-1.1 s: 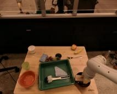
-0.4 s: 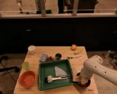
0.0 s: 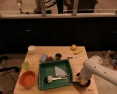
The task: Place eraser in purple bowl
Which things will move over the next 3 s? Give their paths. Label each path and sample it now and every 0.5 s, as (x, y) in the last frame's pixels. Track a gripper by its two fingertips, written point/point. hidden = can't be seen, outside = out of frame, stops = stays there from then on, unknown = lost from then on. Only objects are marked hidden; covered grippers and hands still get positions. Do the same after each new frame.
tan and black eraser: (79, 80) (81, 76) (82, 76) (82, 76) (83, 76) (84, 78) (85, 80)
dark purple bowl: (83, 80) (83, 80) (83, 80) (84, 80) (85, 80) stops
robot gripper: (82, 84)/(82, 78) (85, 80)/(84, 74) (85, 80)/(85, 74) (86, 80)/(86, 74) (87, 80)/(87, 74) (88, 82)/(88, 75) (90, 86)/(88, 77)

